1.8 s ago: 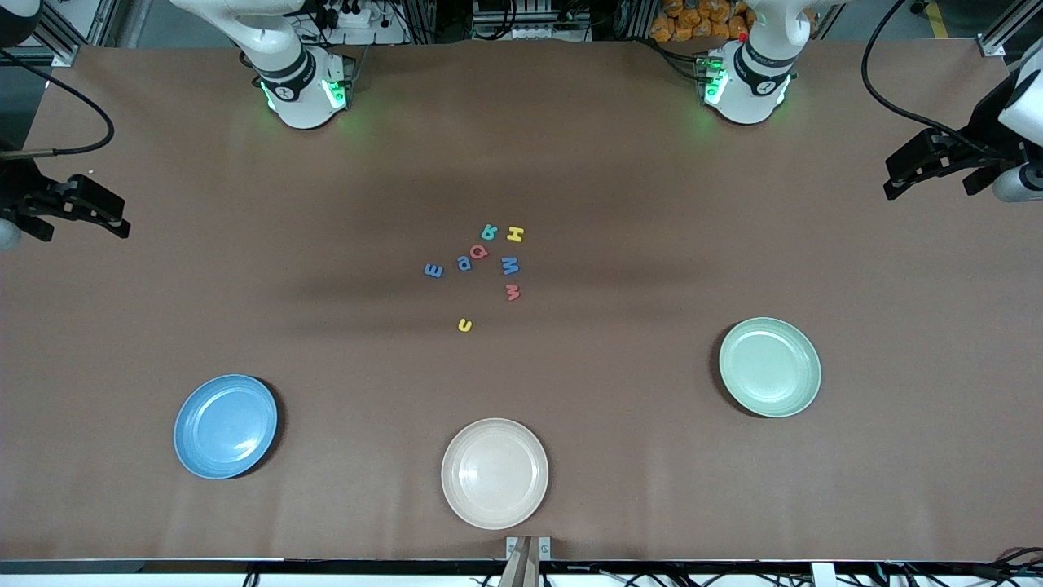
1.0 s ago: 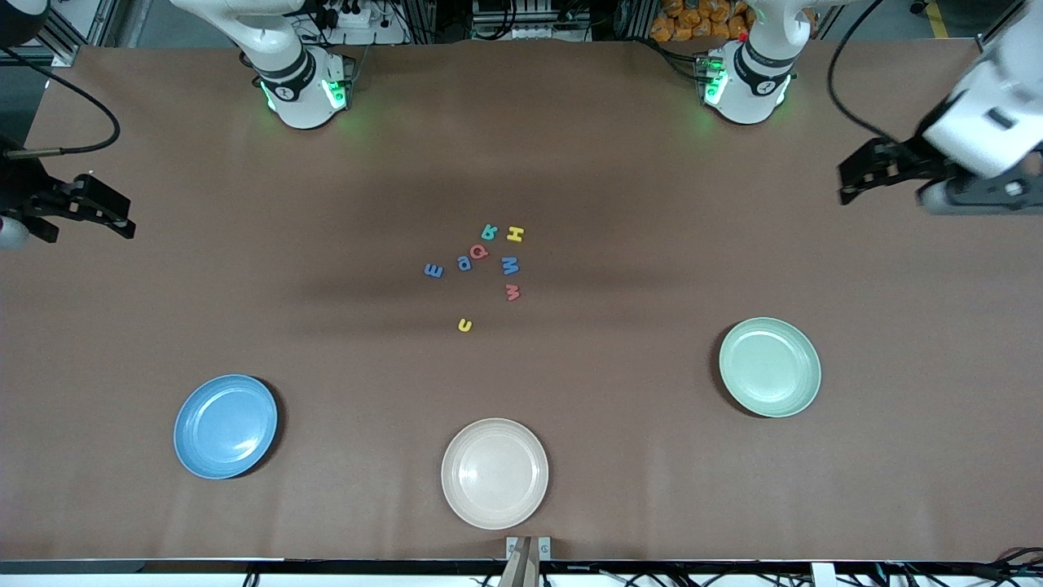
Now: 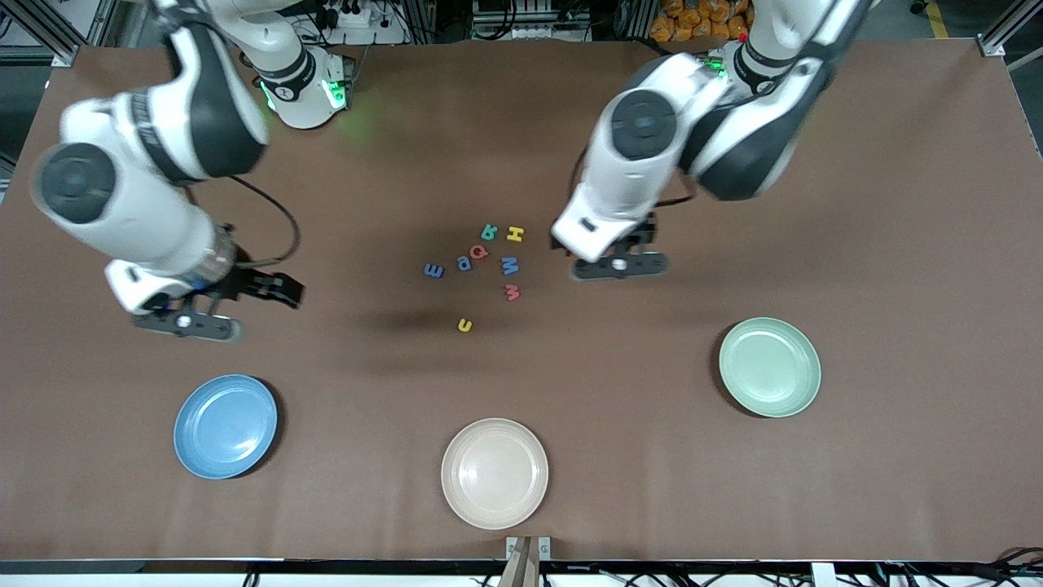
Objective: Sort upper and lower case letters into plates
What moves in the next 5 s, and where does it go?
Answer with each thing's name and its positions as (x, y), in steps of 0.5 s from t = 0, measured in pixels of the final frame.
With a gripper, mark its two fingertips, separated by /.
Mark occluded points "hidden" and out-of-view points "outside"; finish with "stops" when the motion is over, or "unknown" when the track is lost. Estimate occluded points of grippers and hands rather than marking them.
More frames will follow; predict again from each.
robot's left gripper: (570, 251)/(624, 247) (516, 259)/(562, 252) (497, 264)/(536, 257) (492, 262)/(529, 256) (497, 267)/(530, 262) (496, 268)/(527, 264) (501, 270)/(520, 267) (523, 293)/(539, 290) (625, 332)/(642, 326) (728, 364)/(745, 358) (751, 368)/(767, 363)
robot's right gripper: (239, 295)/(294, 302) (331, 319)/(380, 331) (307, 343)/(353, 360) (310, 342)/(354, 358) (314, 341)/(358, 358) (314, 341)/(359, 357) (314, 342)/(358, 357) (316, 341)/(361, 357) (377, 338)/(417, 357) (433, 322)/(474, 335) (446, 321)/(484, 335)

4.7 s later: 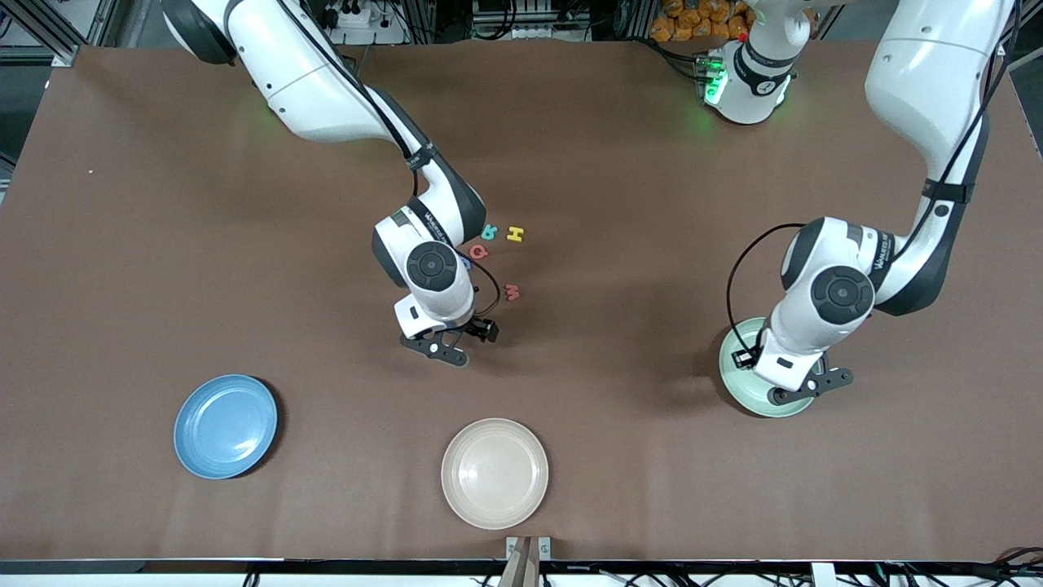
robot's left gripper: (748, 366)/(765, 361) (752, 368)/(768, 363) (743, 375)/(780, 363) (701, 369)/(732, 360) (672, 358)/(690, 353) (654, 346)/(654, 346) (618, 335)/(637, 330) (550, 299)/(595, 294) (496, 247)/(539, 242) (491, 241)/(529, 225) (501, 251)/(525, 219)
robot's right gripper: (442, 322)/(482, 336) (444, 318)/(483, 332) (445, 317)/(482, 331) (445, 317)/(483, 332) (454, 321)/(479, 331) (462, 326)/(472, 330) (399, 357)/(410, 363) (291, 389)/(302, 394) (222, 386)/(234, 391) (216, 391)/(229, 395) (213, 389)/(249, 399)

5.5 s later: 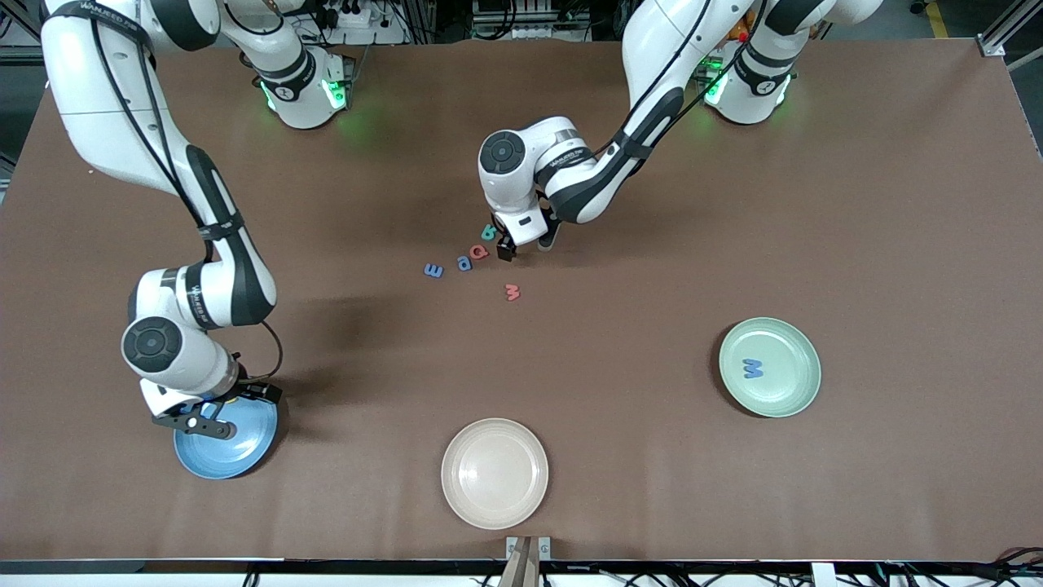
yellow letter H: hidden hidden (515, 233) (515, 233) hidden hidden hidden hidden hidden (755, 339) (755, 339)
robot's left gripper: (511, 253)/(524, 217) (510, 251)/(521, 222) (507, 247)/(518, 224) (508, 242)/(515, 231) (542, 275)/(552, 265) (668, 331)/(684, 324) (765, 335)/(782, 334) (760, 336)/(800, 336) (722, 336)/(772, 341) (662, 315)/(711, 324) (654, 311)/(703, 321)
robot's right gripper: (225, 388)/(269, 399) (248, 379)/(293, 387) (255, 372)/(300, 383) (268, 366)/(312, 383) (307, 345)/(349, 368) (383, 296)/(422, 320) (422, 275)/(455, 301) (427, 256)/(451, 285) (449, 242)/(470, 273) stops

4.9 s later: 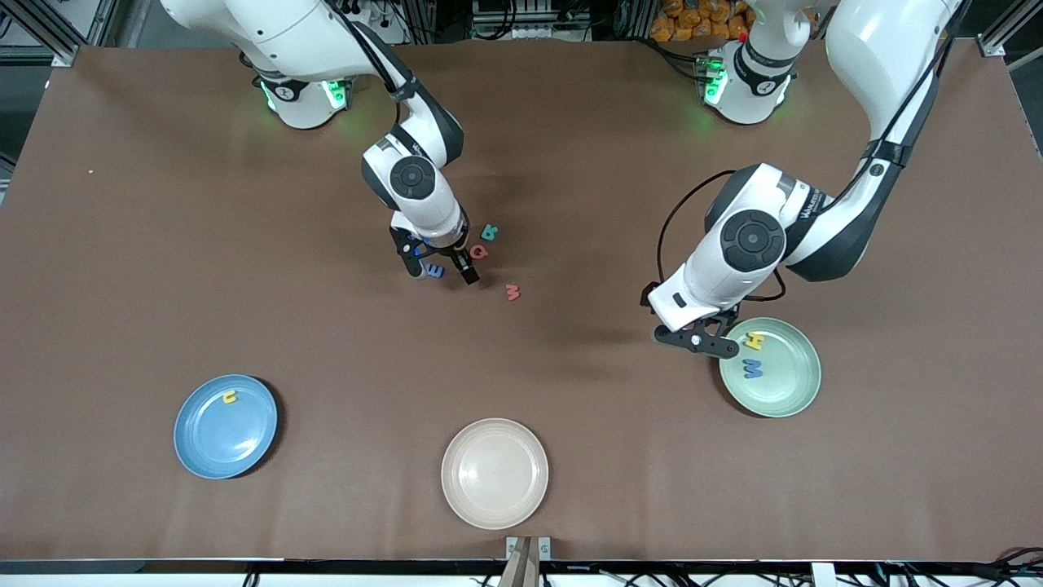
robot's left gripper: (654, 311)/(703, 321) (649, 308)/(698, 318) (642, 306)/(690, 316) (626, 299)/(674, 309) (623, 297)/(671, 307) (623, 297)/(671, 307) (623, 297)/(671, 307) (623, 297)/(671, 307) (623, 297)/(671, 307) (622, 297)/(670, 307) (596, 284)/(644, 291)
robot's right gripper: (454, 244)/(471, 276) (456, 243)/(472, 276) (454, 247)/(470, 280) (456, 251)/(472, 283) (460, 248)/(475, 280) (456, 250)/(471, 283) (456, 249)/(472, 282) (459, 251)/(472, 278) (463, 258)/(470, 272) (451, 274)/(457, 288) (398, 304)/(405, 318)

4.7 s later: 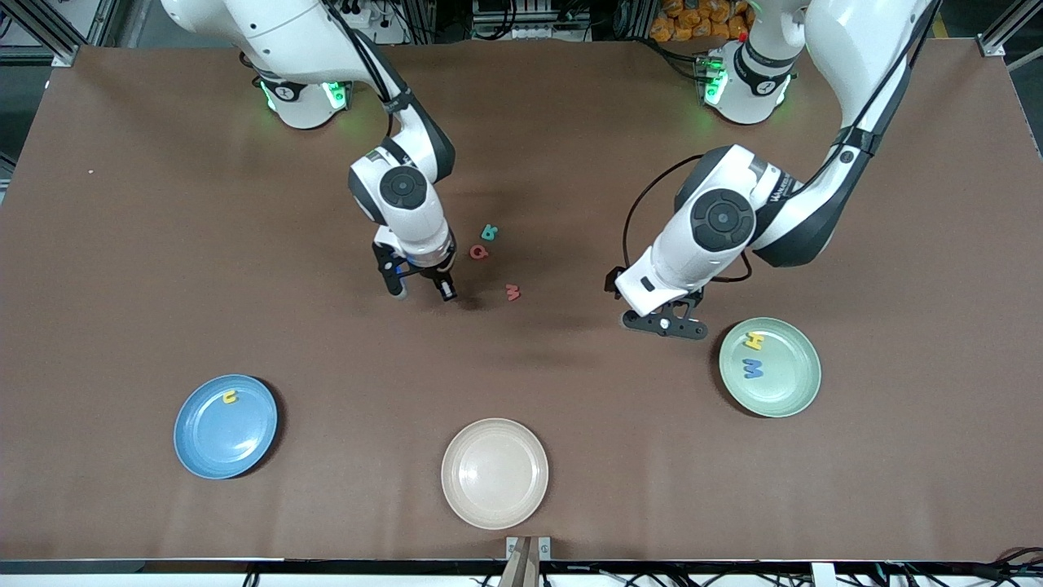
robot's left gripper: (618, 296)/(666, 304) (575, 274)/(623, 280) (507, 245)/(553, 252) (479, 229)/(519, 242) (472, 221)/(508, 235) (470, 225)/(505, 238) (473, 225)/(497, 234) (481, 232)/(493, 236) (509, 237)/(523, 239) (657, 316)/(673, 317) (746, 343)/(761, 342)
robot's right gripper: (443, 282)/(449, 296) (362, 319)/(369, 333) (240, 359)/(250, 372) (190, 394)/(202, 406) (188, 414)/(211, 433) (233, 408)/(270, 431) (266, 386)/(304, 406) (291, 366)/(328, 387) (312, 367)/(350, 387) (406, 353)/(449, 362) (491, 297)/(532, 293)

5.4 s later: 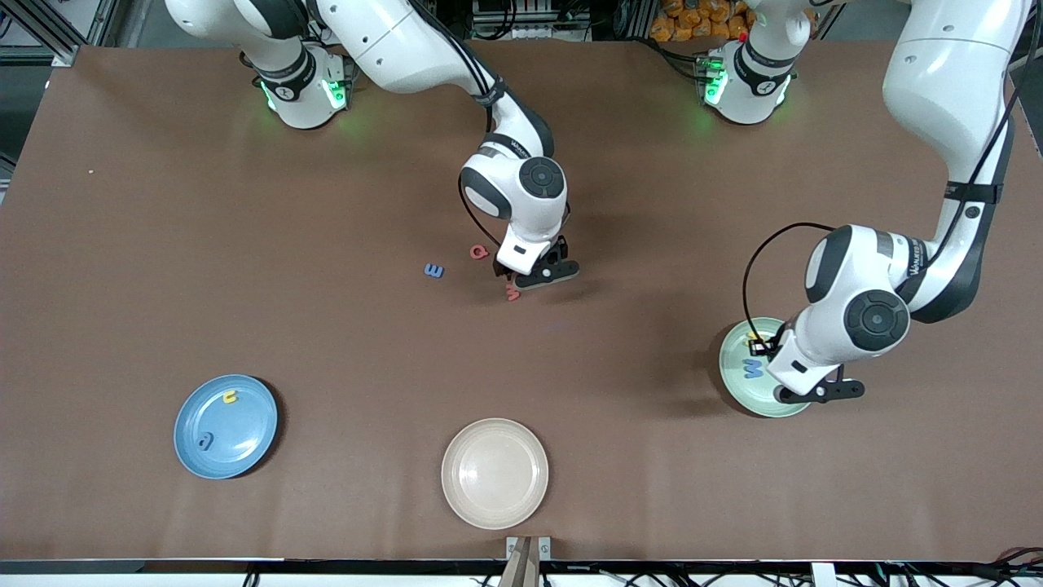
robot's left gripper: (766, 352)/(780, 350) (758, 362)/(801, 357) (710, 358)/(761, 355) (698, 354)/(747, 341) (687, 351)/(735, 335) (682, 349)/(730, 333) (655, 337)/(703, 324) (563, 291)/(612, 290) (488, 260)/(528, 282) (461, 243)/(479, 279) (466, 239)/(476, 275)
robot's right gripper: (509, 275)/(548, 264) (493, 296)/(530, 280) (496, 302)/(534, 286) (495, 299)/(532, 283) (500, 298)/(529, 285) (508, 294)/(519, 290) (472, 319)/(485, 315) (353, 347)/(368, 346) (222, 396)/(236, 398) (196, 415)/(215, 418) (189, 417)/(236, 423)

